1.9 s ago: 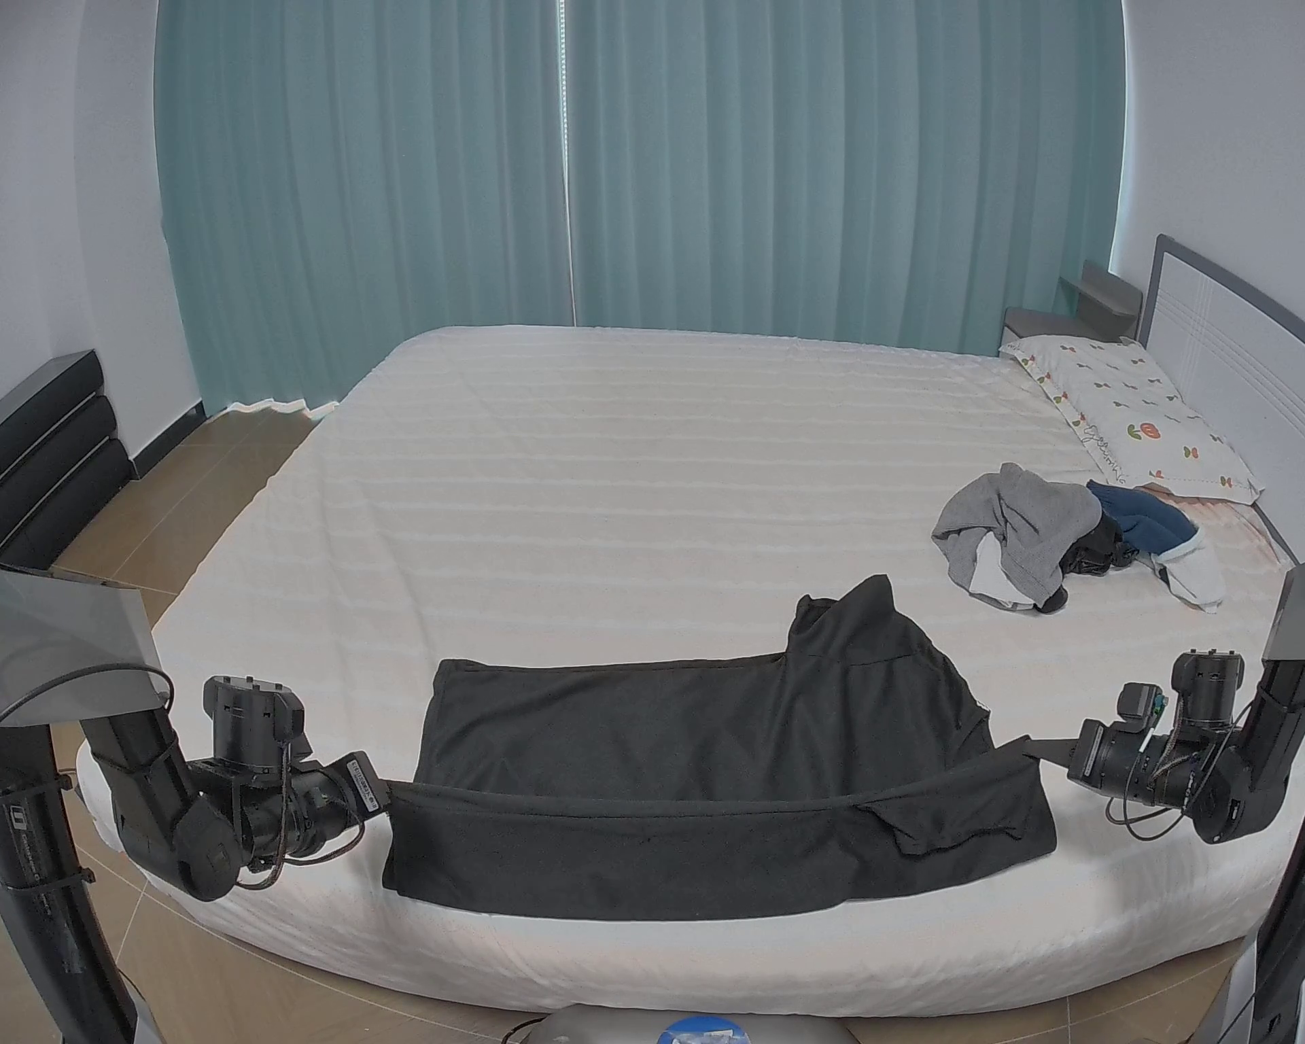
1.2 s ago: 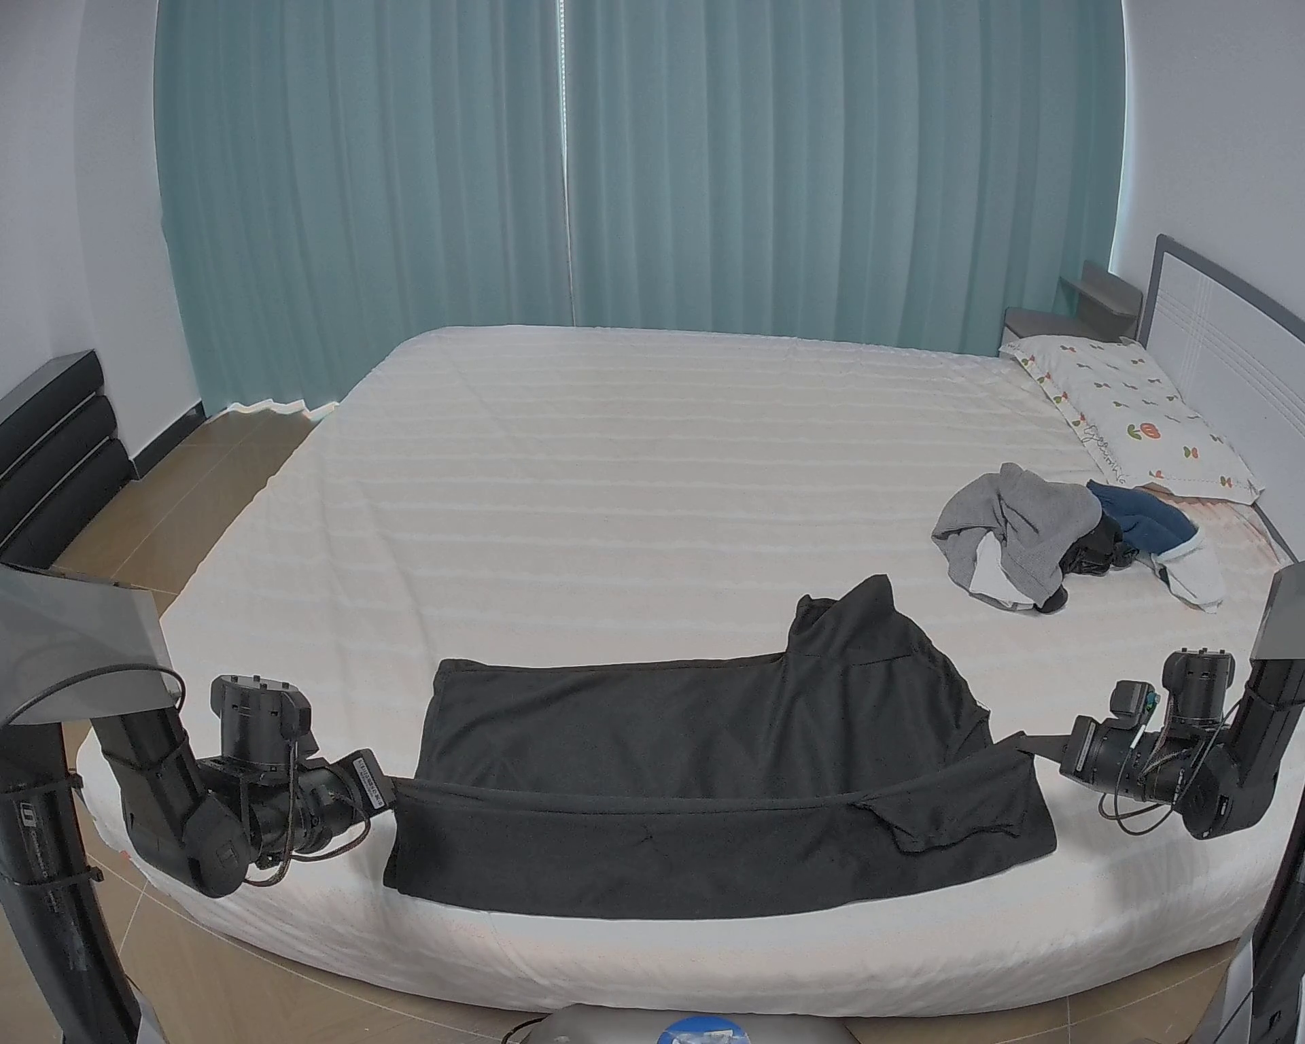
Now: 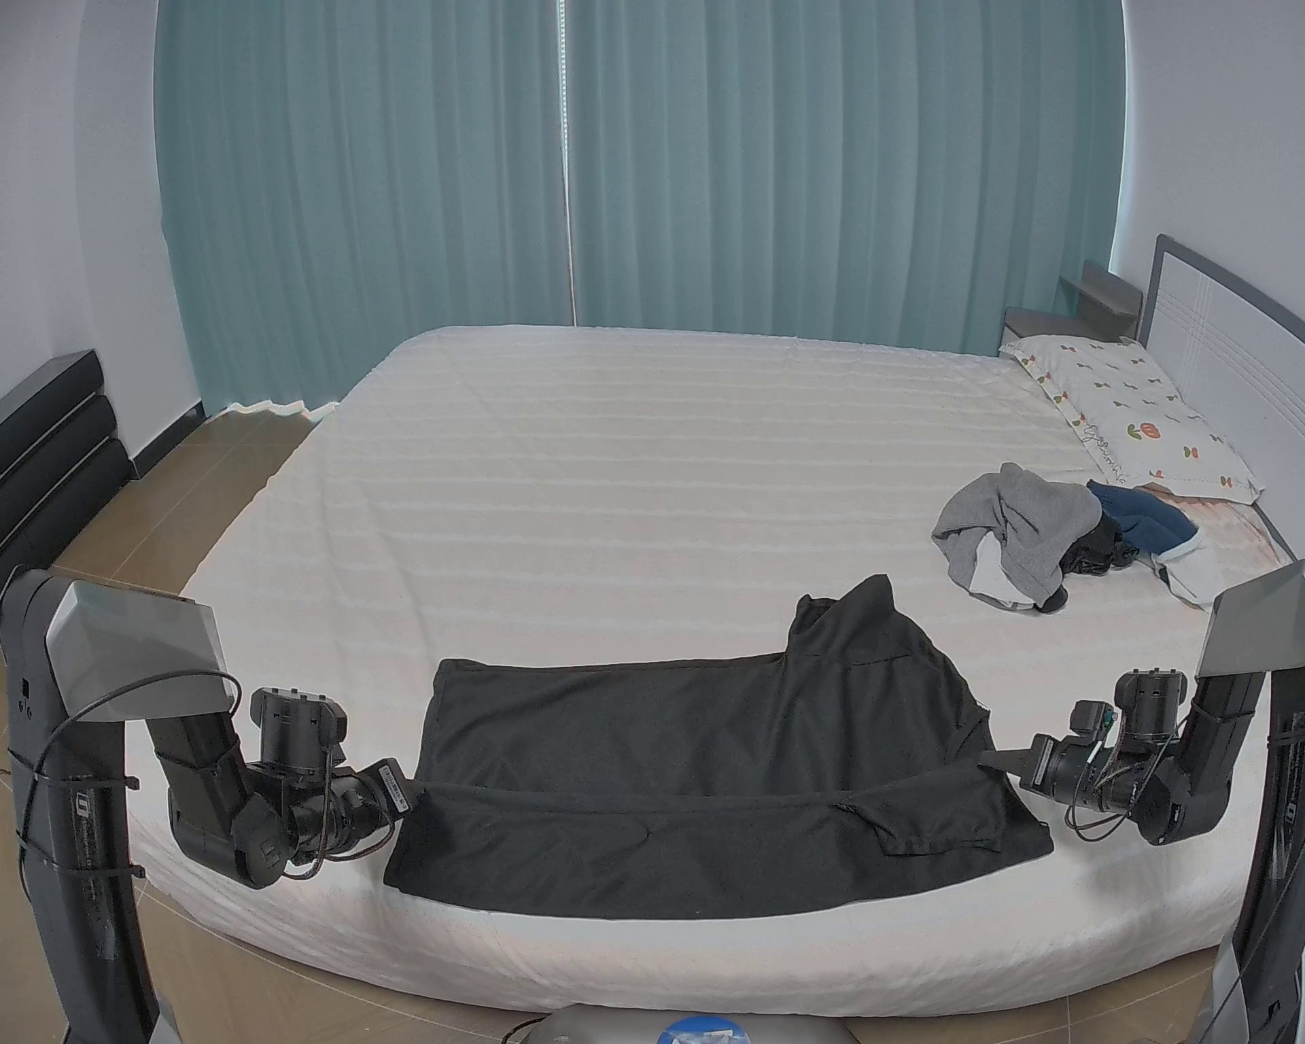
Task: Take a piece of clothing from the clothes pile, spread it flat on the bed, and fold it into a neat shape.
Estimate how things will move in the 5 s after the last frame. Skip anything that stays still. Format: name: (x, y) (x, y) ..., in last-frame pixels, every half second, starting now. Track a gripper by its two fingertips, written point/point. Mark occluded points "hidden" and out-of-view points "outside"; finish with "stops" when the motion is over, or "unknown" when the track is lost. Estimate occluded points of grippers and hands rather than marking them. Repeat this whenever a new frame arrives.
black T-shirt: (732, 773) (732, 773) (732, 773) (720, 785) (707, 798) (697, 807) stops
robot's left gripper: (396, 799)/(417, 788) (369, 810)/(437, 774) (367, 798)/(430, 753) (352, 770)/(412, 722) (345, 748)/(396, 691) (349, 737)/(399, 680) (366, 690)/(421, 638) (396, 691)/(456, 653) (395, 702)/(453, 663) (417, 685)/(422, 681) (407, 673)/(411, 669)
robot's right gripper: (988, 749)/(1001, 755) (975, 728)/(1012, 764) (981, 702)/(1010, 749) (980, 706)/(1009, 752) (980, 708)/(1009, 754) (977, 709)/(1007, 755) (975, 710)/(1005, 755) (971, 713)/(1002, 758) (970, 715)/(1001, 760) (970, 715)/(1001, 760) (972, 703)/(1006, 747)

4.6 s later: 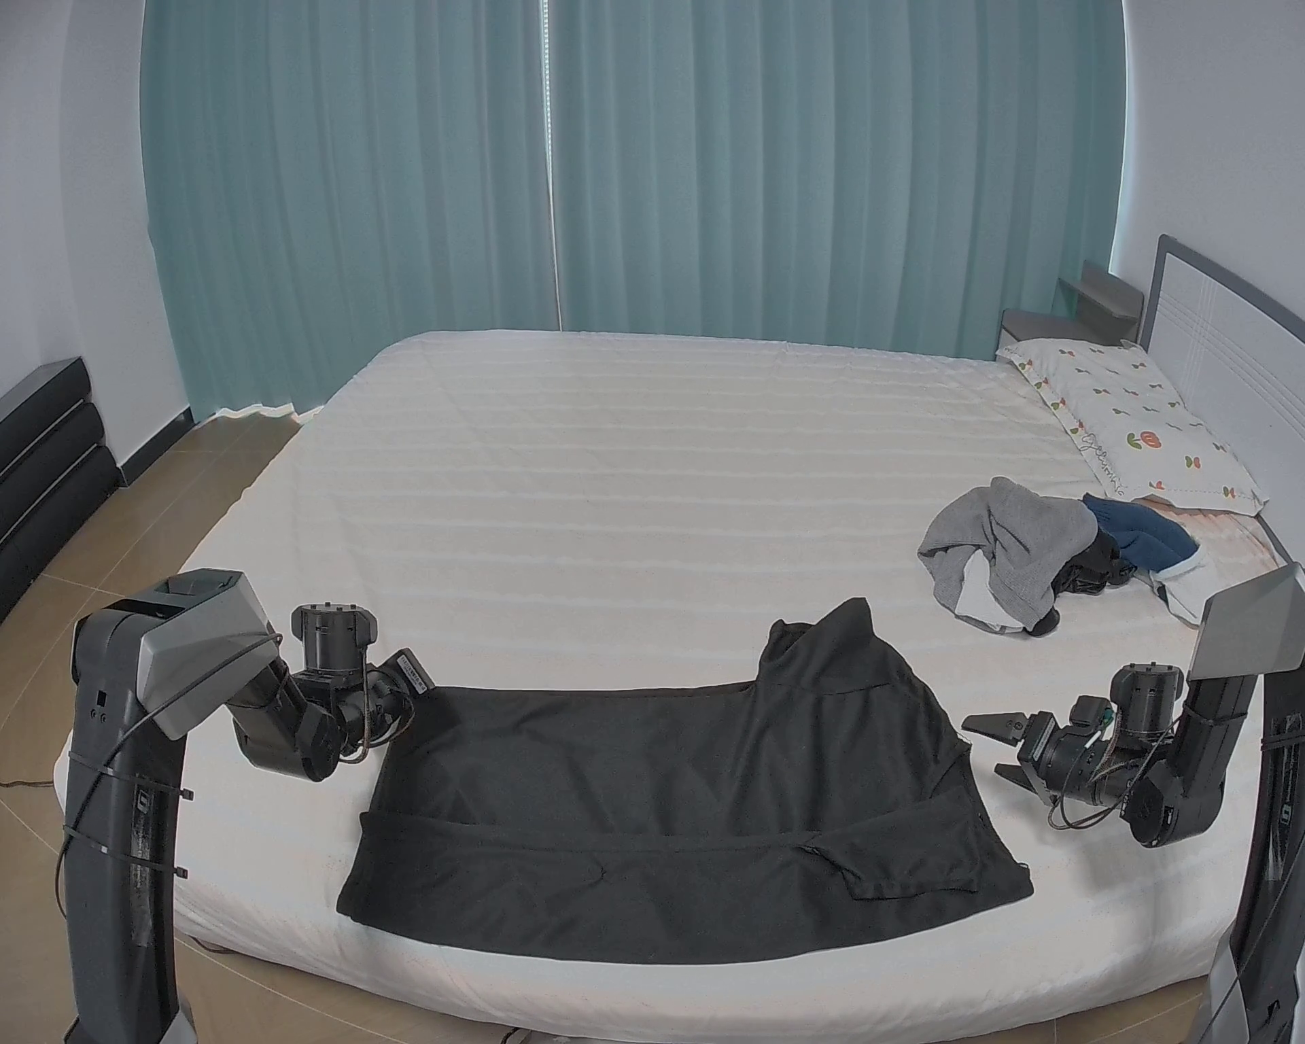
robot's left gripper: (414, 682)/(417, 679) (406, 673)/(409, 670) (405, 676)/(408, 673) (403, 674)/(406, 671) (401, 675)/(405, 672) (402, 674)/(405, 671) (396, 664)/(399, 661) (380, 648)/(383, 645) (375, 642)/(378, 639) (370, 655)/(373, 652) (372, 704)/(376, 702)
robot's right gripper: (970, 714)/(1001, 759) (968, 693)/(1005, 737) (913, 640)/(962, 676) (866, 615)/(919, 643) (859, 621)/(913, 648) (894, 643)/(897, 644) (913, 623)/(916, 625) (929, 589)/(931, 591) (932, 590)/(934, 593) (942, 622)/(944, 624) (957, 703)/(960, 704)

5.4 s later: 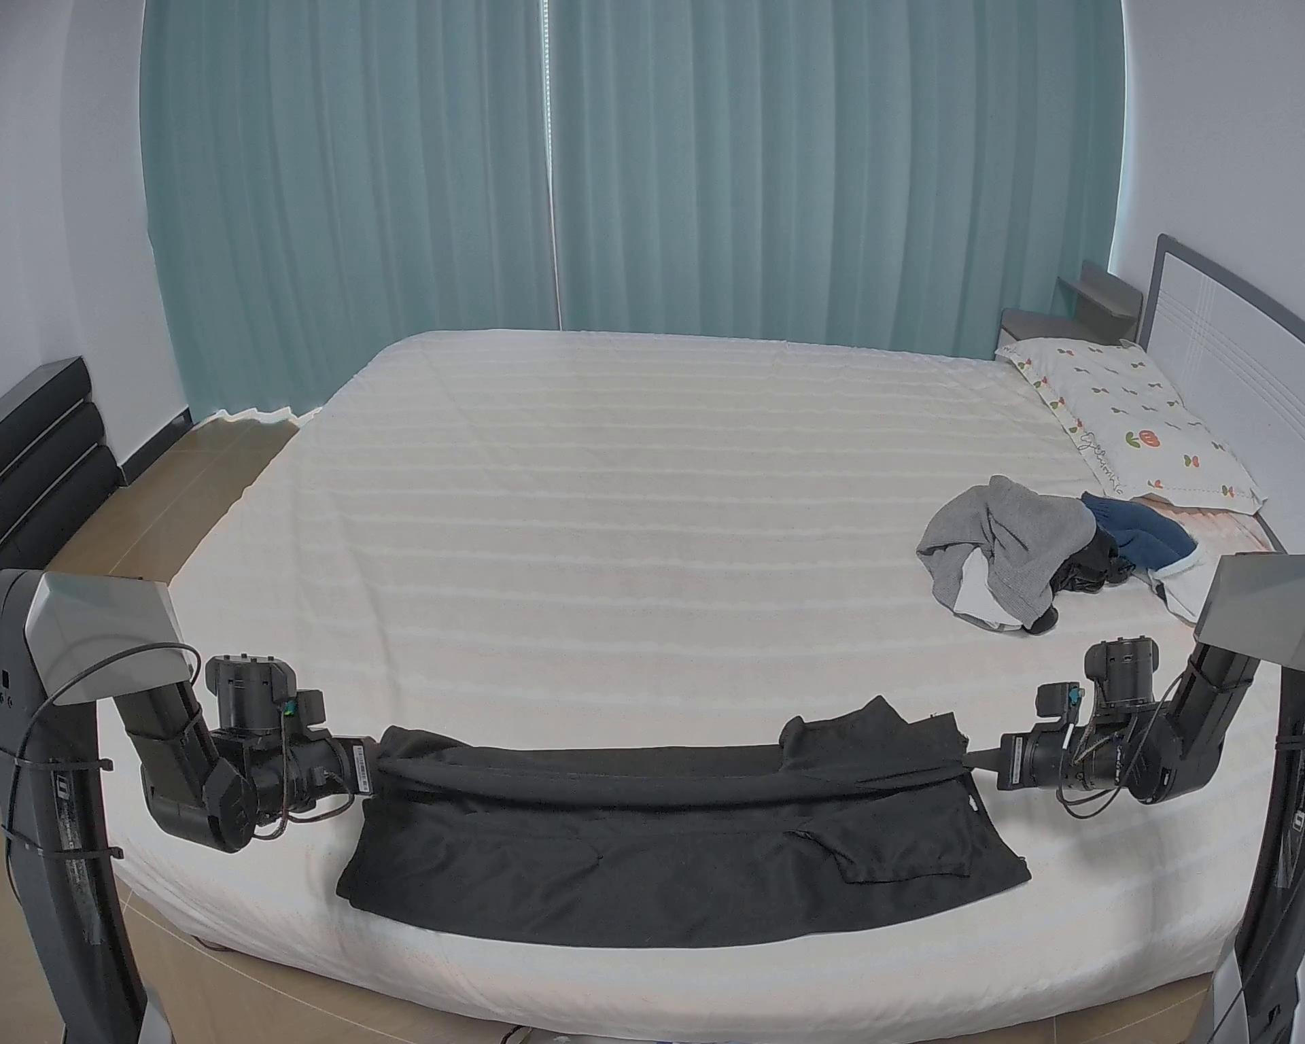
robot's left gripper: (370, 747)/(375, 747) (370, 772)/(375, 772) (371, 777)/(376, 778) (369, 786)/(374, 787) (371, 801)/(376, 802) (338, 797)/(413, 813) (340, 764)/(409, 756) (357, 738)/(416, 705) (377, 748)/(438, 717) (391, 734)/(394, 733) (378, 712)/(381, 709)
robot's right gripper: (970, 749)/(973, 749) (972, 771)/(975, 771) (978, 766)/(980, 766) (979, 775)/(982, 775) (973, 797)/(976, 797) (948, 783)/(1001, 782) (948, 751)/(997, 763) (944, 726)/(987, 756) (932, 730)/(974, 763) (931, 730)/(973, 763) (934, 706)/(971, 747)

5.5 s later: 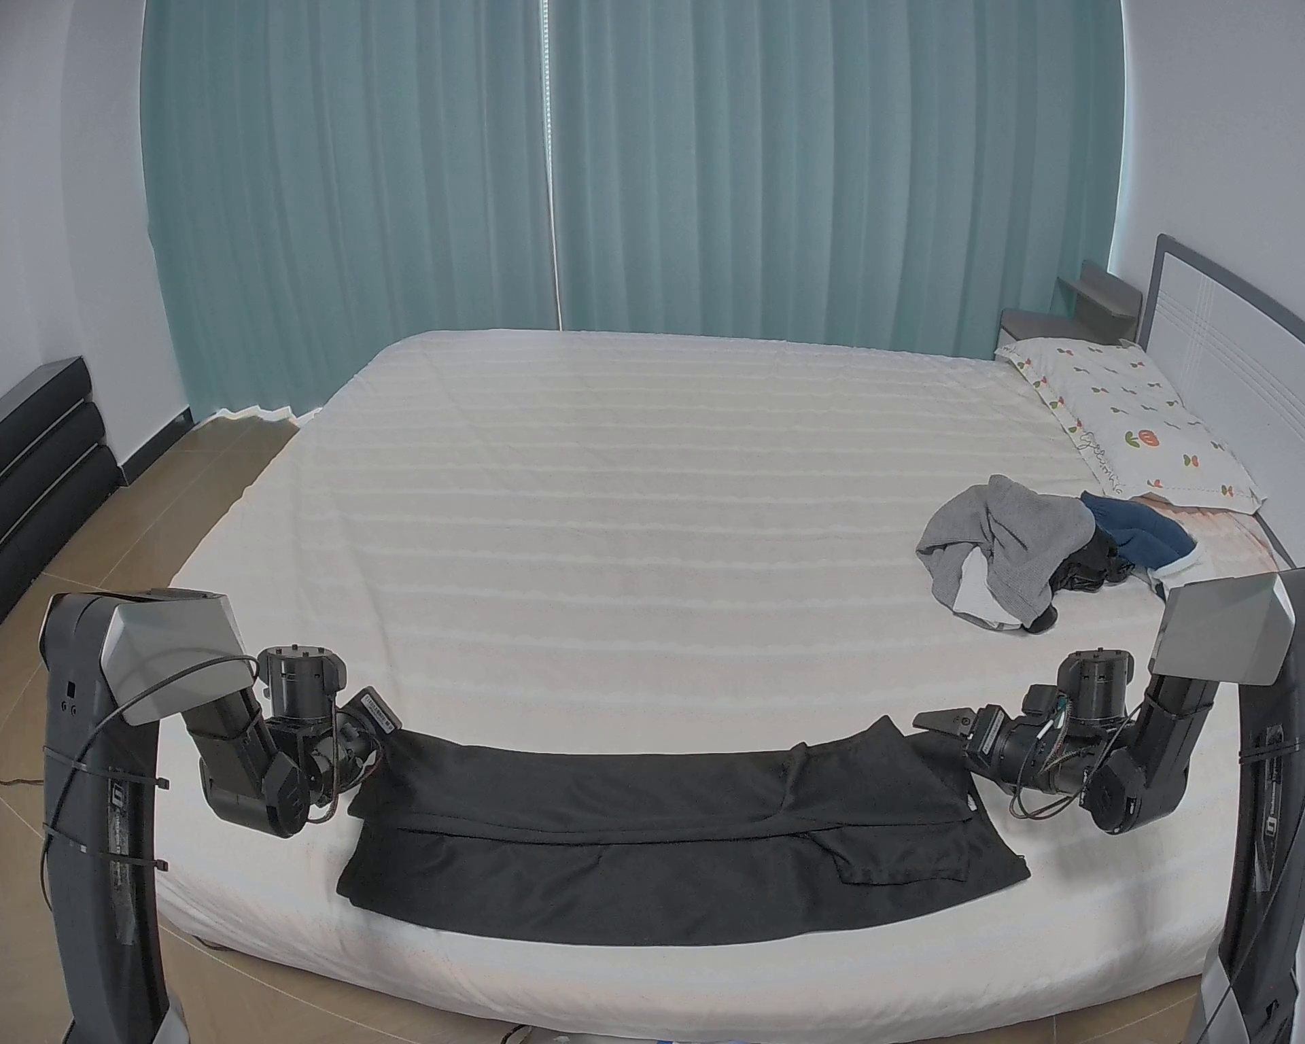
robot's left gripper: (375, 719)/(378, 716) (372, 722)/(375, 719) (371, 723)/(374, 720) (365, 728)/(367, 725) (357, 723)/(360, 721) (357, 707)/(360, 704) (363, 707)/(366, 704) (341, 732)/(394, 686) (333, 742)/(380, 686) stops
robot's right gripper: (920, 711)/(960, 750) (920, 699)/(961, 736) (918, 700)/(958, 734) (953, 712)/(955, 714) (960, 698)/(962, 700) (962, 691)/(964, 693) (961, 692)/(963, 694) (945, 681)/(977, 710) (924, 671)/(971, 707) (887, 702)/(944, 723) (911, 741)/(929, 743)

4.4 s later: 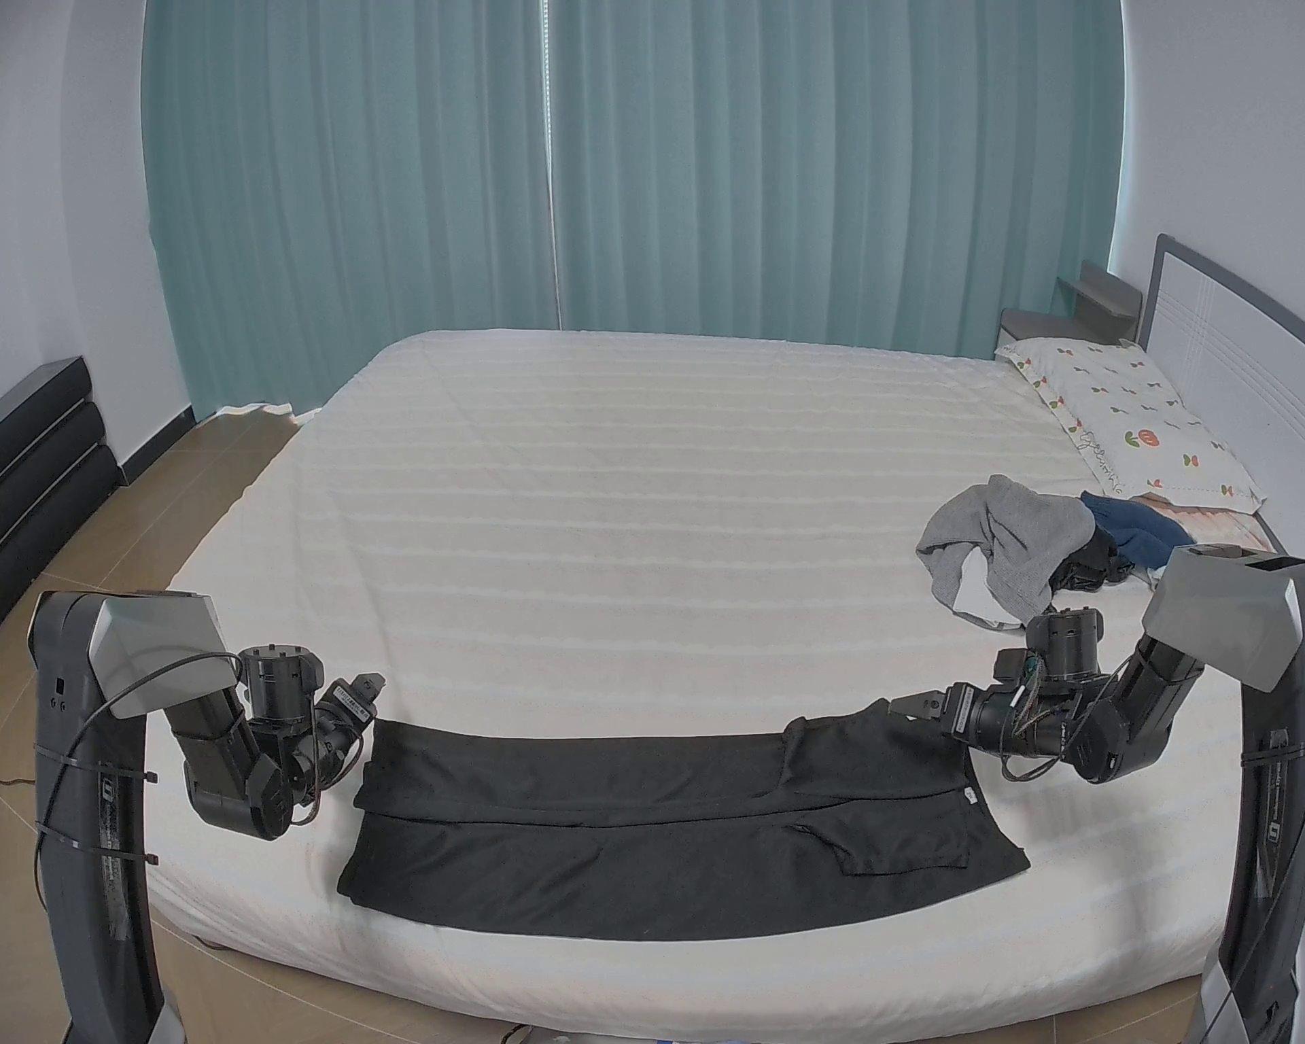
robot's left gripper: (333, 739)/(379, 682) (334, 739)/(379, 681) (334, 739)/(380, 682) (334, 739)/(380, 682) (325, 746)/(375, 690) (343, 818)/(412, 774) (350, 798)/(399, 768) (351, 791)/(355, 789) (352, 790)/(357, 788) (327, 805)/(380, 783) (321, 751)/(388, 706)
robot's right gripper: (894, 697)/(949, 720) (892, 734)/(934, 740) (941, 749)/(945, 749) (953, 764)/(956, 764) (932, 741)/(989, 756) (929, 713)/(978, 766) (919, 733)/(970, 784) (905, 752)/(963, 799) (905, 751)/(965, 796) (927, 741)/(985, 788) (928, 732)/(984, 781)

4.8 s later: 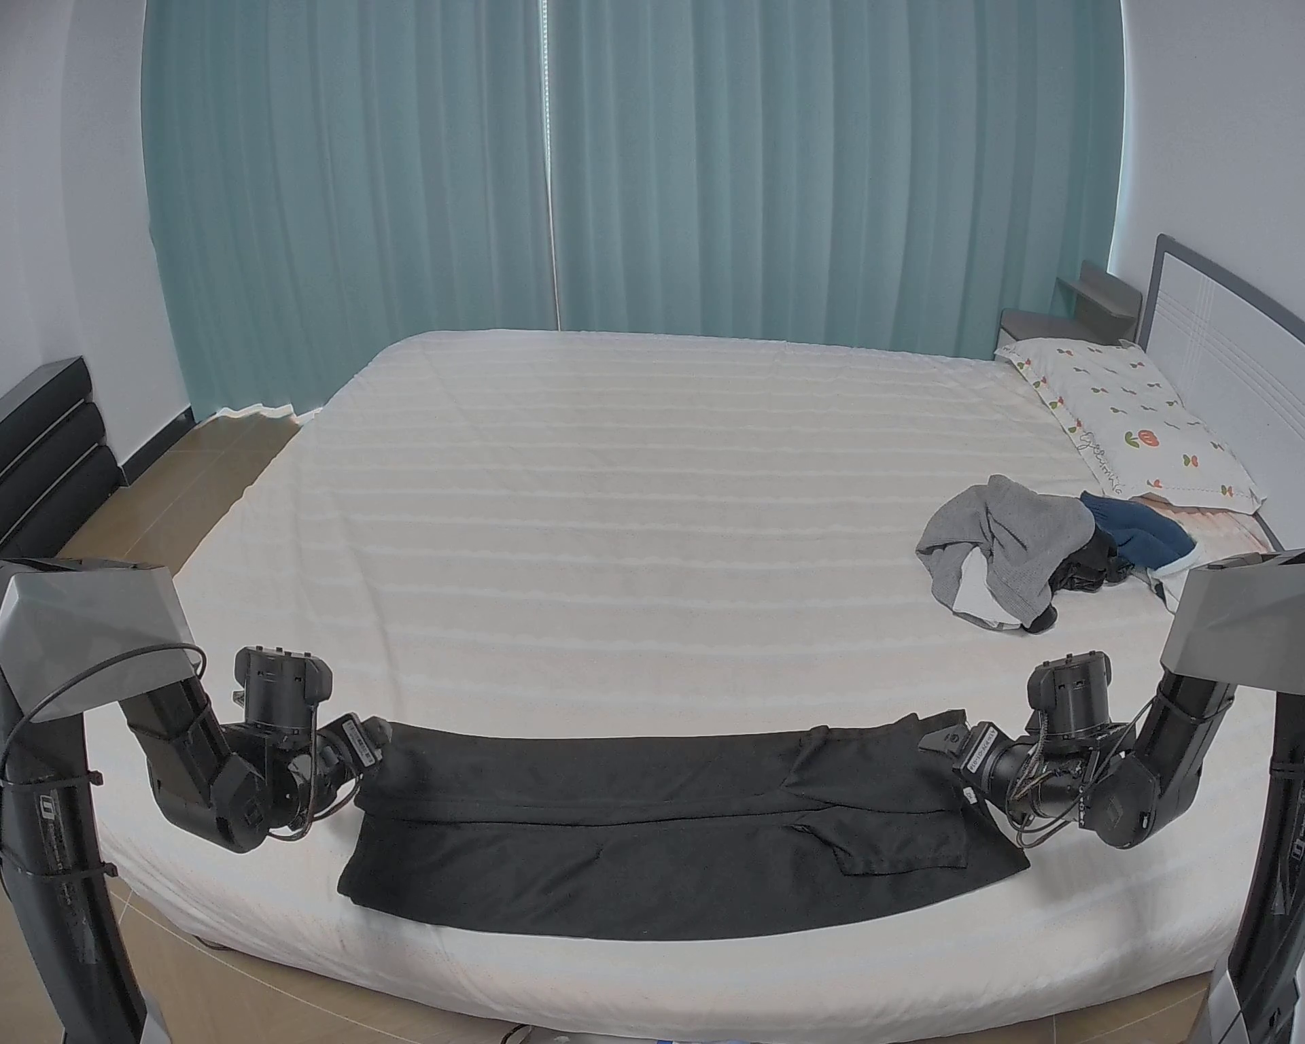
black T-shirt: (683, 826) (683, 826) (683, 826) (683, 826) (683, 826) (680, 790) (679, 771) stops
robot's left gripper: (311, 768)/(384, 729) (346, 745)/(407, 701) (373, 732)/(376, 729) (344, 747)/(398, 701) (329, 737)/(387, 683) (338, 808)/(390, 746) (345, 820)/(396, 760) stops
robot's right gripper: (928, 734)/(985, 782) (925, 734)/(980, 783) (927, 735)/(982, 783) (928, 733)/(983, 781) (916, 750)/(977, 797) (883, 787)/(940, 841) (867, 754)/(919, 808) (860, 757)/(914, 808) (878, 775)/(893, 788) (894, 786)/(898, 789) (882, 776)/(900, 795)

